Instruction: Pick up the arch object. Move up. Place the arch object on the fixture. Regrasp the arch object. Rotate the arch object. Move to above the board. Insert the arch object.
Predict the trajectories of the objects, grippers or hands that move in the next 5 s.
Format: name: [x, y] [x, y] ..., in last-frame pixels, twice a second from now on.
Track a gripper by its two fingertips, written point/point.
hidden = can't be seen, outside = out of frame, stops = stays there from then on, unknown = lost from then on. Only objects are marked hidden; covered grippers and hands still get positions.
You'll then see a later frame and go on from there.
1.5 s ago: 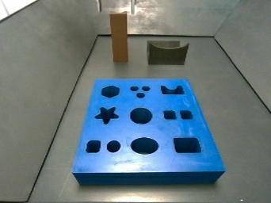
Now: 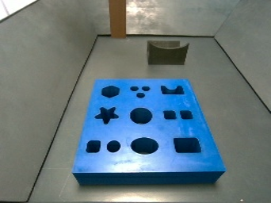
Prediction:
brown arch block: [118, 14] [118, 1] [118, 2] [121, 4] [131, 6] [141, 8] [151, 9] [167, 10] [178, 11] [187, 25] [187, 33]

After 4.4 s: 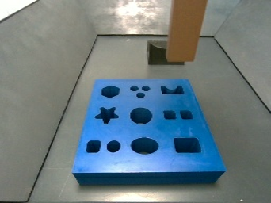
brown arch block: [187, 24] [188, 31] [185, 39] [182, 47] [183, 52] [181, 55] [177, 56] [181, 57] [180, 57] [178, 63] [175, 74]
gripper: outside outside [200, 12]/[178, 12] [196, 22]/[176, 22] [198, 29]/[178, 29] [195, 33]/[176, 32] [191, 35]/[171, 35] [193, 36]/[173, 36] [195, 35]/[176, 35] [189, 46]/[170, 45] [186, 60]/[168, 60]

